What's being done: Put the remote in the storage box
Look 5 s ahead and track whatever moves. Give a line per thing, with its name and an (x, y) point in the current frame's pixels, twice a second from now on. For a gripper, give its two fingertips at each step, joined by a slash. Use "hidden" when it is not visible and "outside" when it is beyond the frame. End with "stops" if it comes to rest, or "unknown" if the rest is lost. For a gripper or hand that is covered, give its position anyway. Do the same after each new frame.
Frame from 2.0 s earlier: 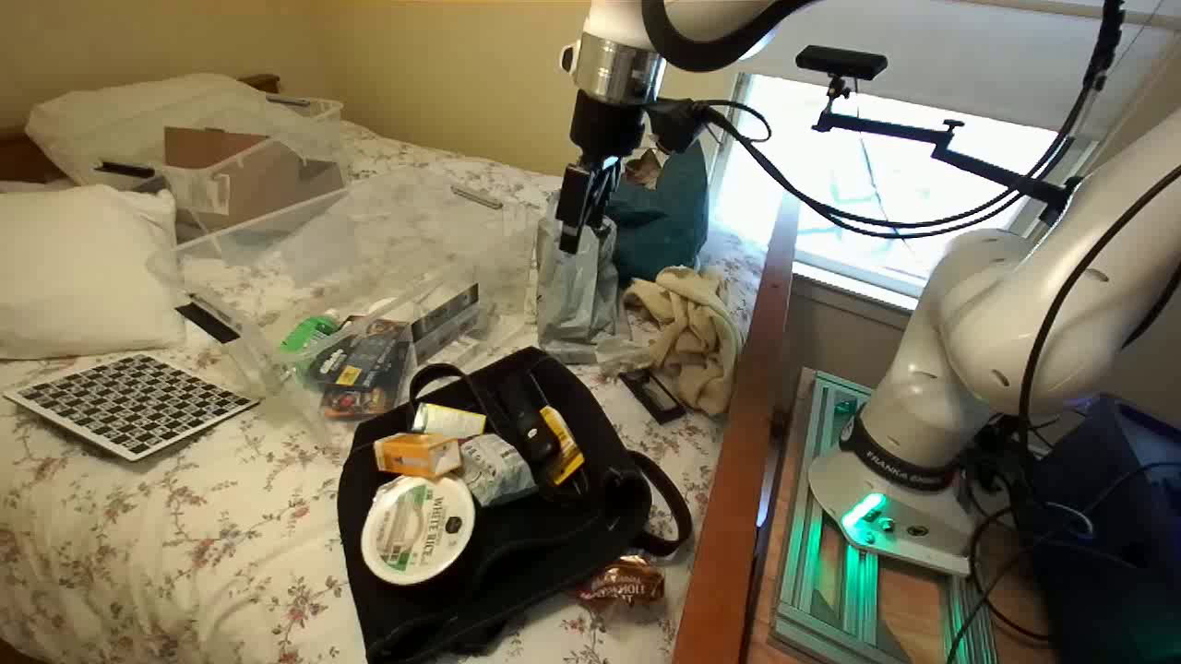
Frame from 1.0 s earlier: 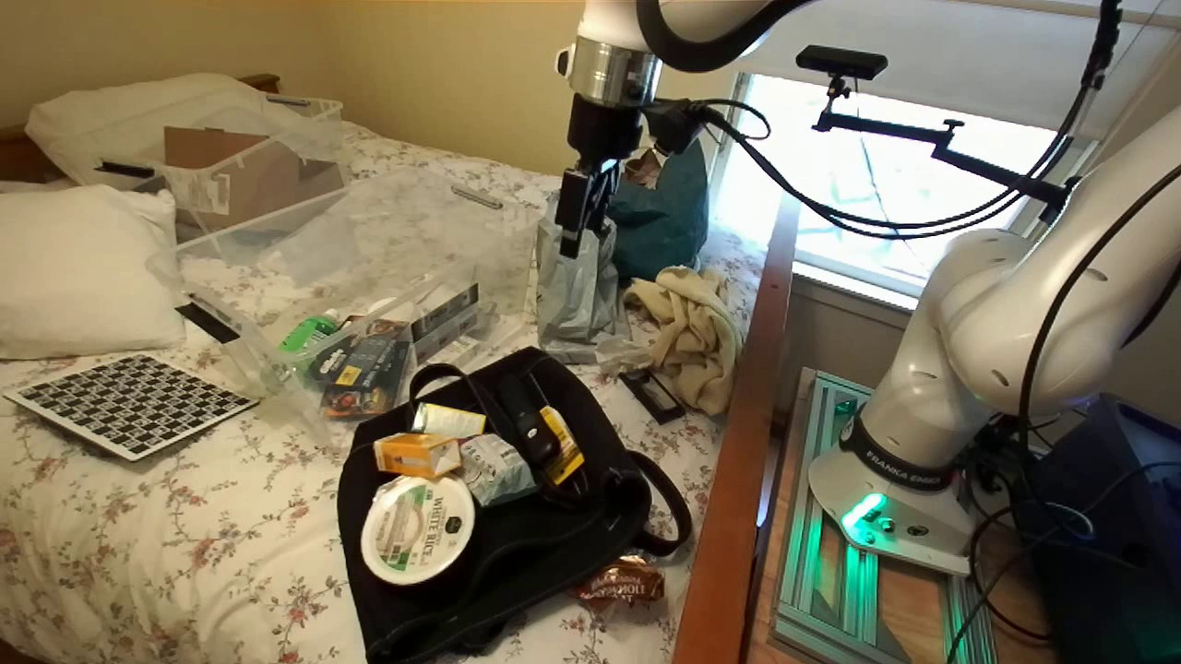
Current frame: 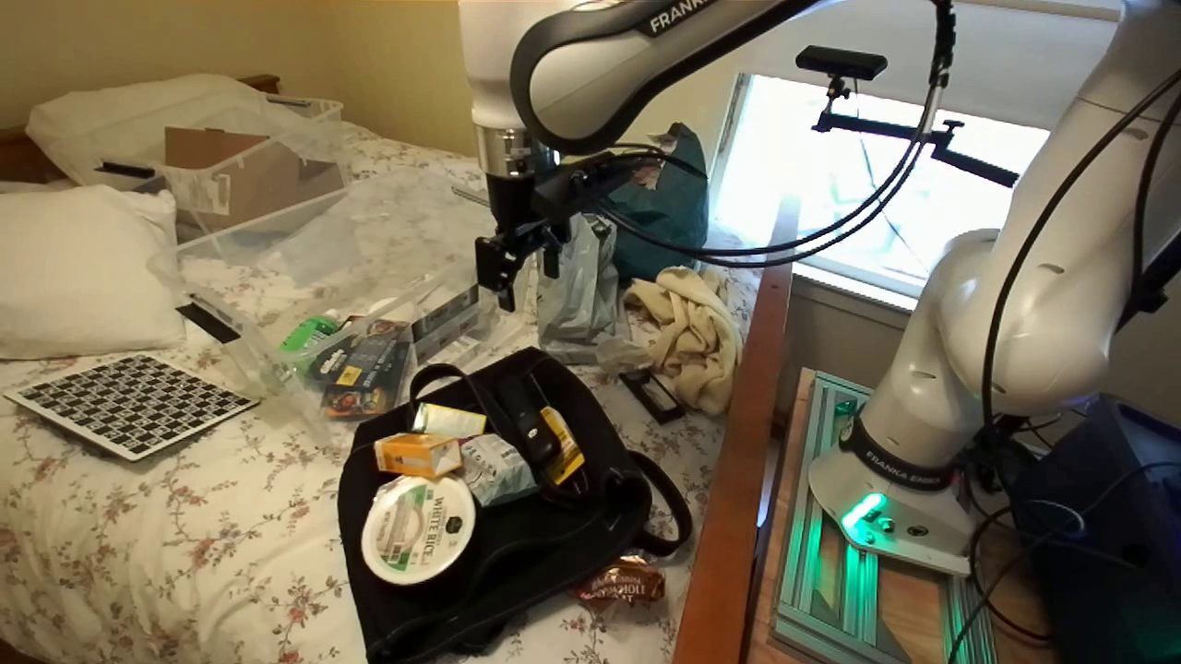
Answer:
gripper: (550, 275)/(509, 305) (551, 275)/(510, 305) (549, 279)/(508, 310) (531, 308)/(490, 341) (530, 331)/(487, 365) (528, 359)/(480, 388) (536, 372)/(485, 397) (545, 395)/(495, 420) (550, 409)/(509, 430) (542, 415)/(516, 429) (528, 412)/(502, 424)

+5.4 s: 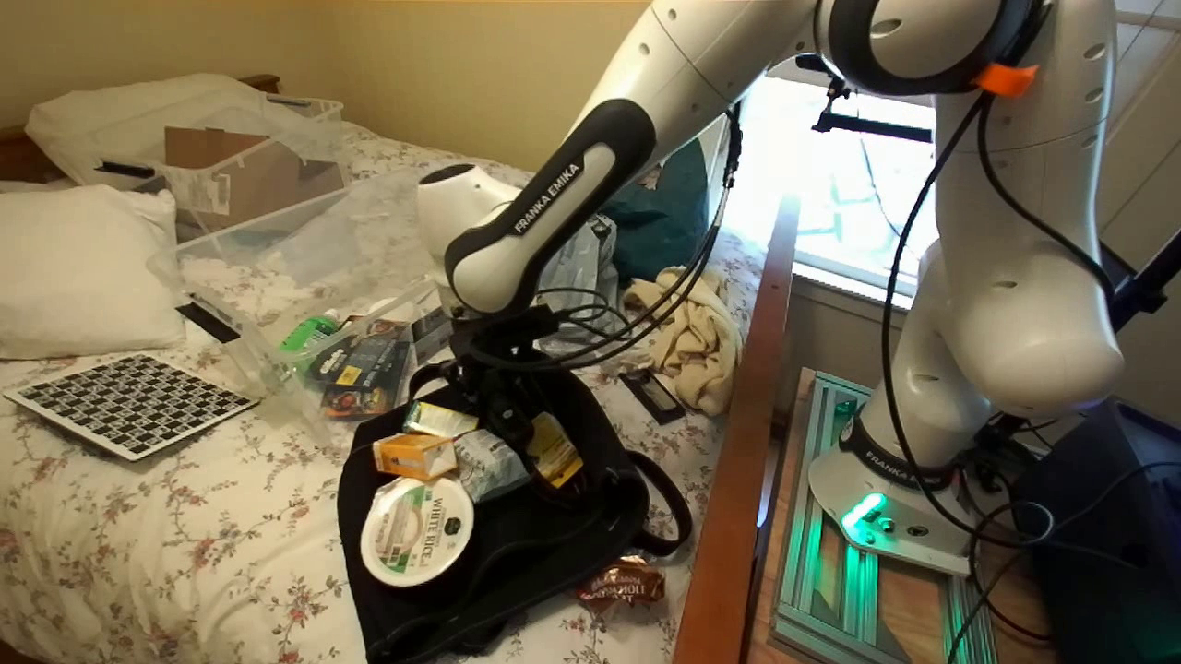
black remote: (498, 402) (491, 365) (484, 327) (481, 299) (484, 290) (461, 244) (438, 198) (429, 188) (420, 192) (391, 192) (363, 209)
gripper: (511, 396)/(484, 407) (515, 368)/(487, 379) (499, 308)/(471, 320) (496, 302)/(468, 314) (499, 286)/(473, 299) (503, 219)/(478, 234) (459, 179)/(437, 196) (441, 182)/(420, 199) (437, 187)/(416, 205) (400, 182)/(389, 204) (370, 199)/(370, 222)

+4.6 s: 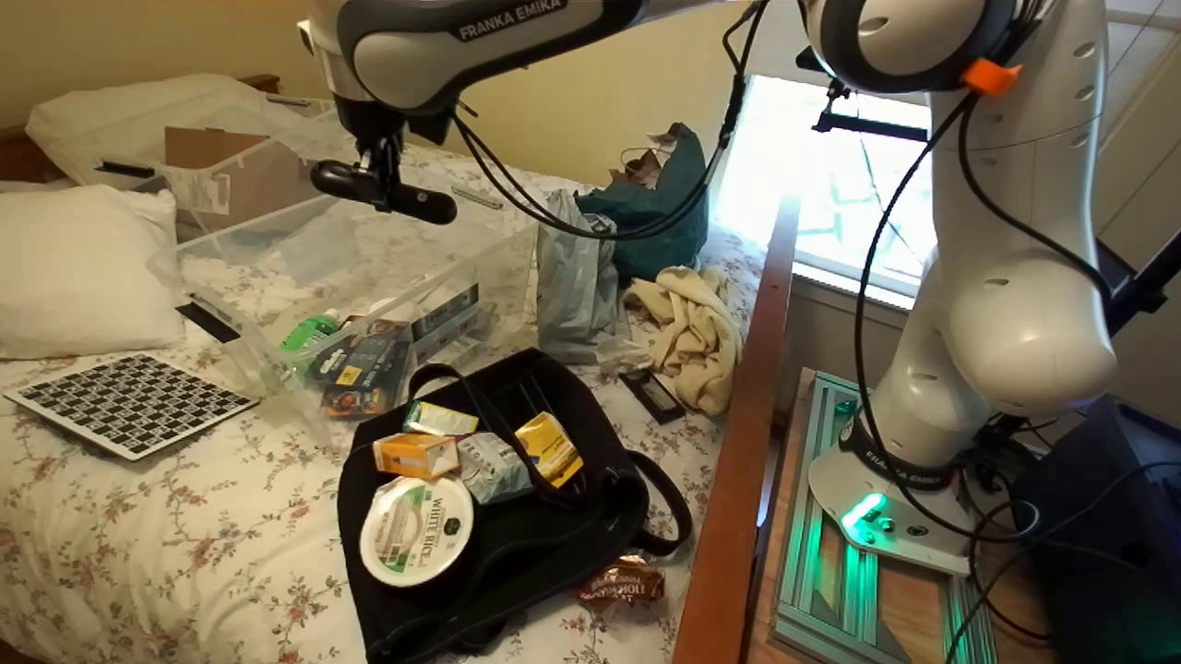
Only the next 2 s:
black remote: (384, 192) (359, 214) (341, 238) (346, 263) (348, 275)
gripper: (393, 183)/(384, 206) (365, 203)/(366, 226) (347, 228)/(354, 251) (348, 254)/(357, 275) (351, 265)/(360, 286)

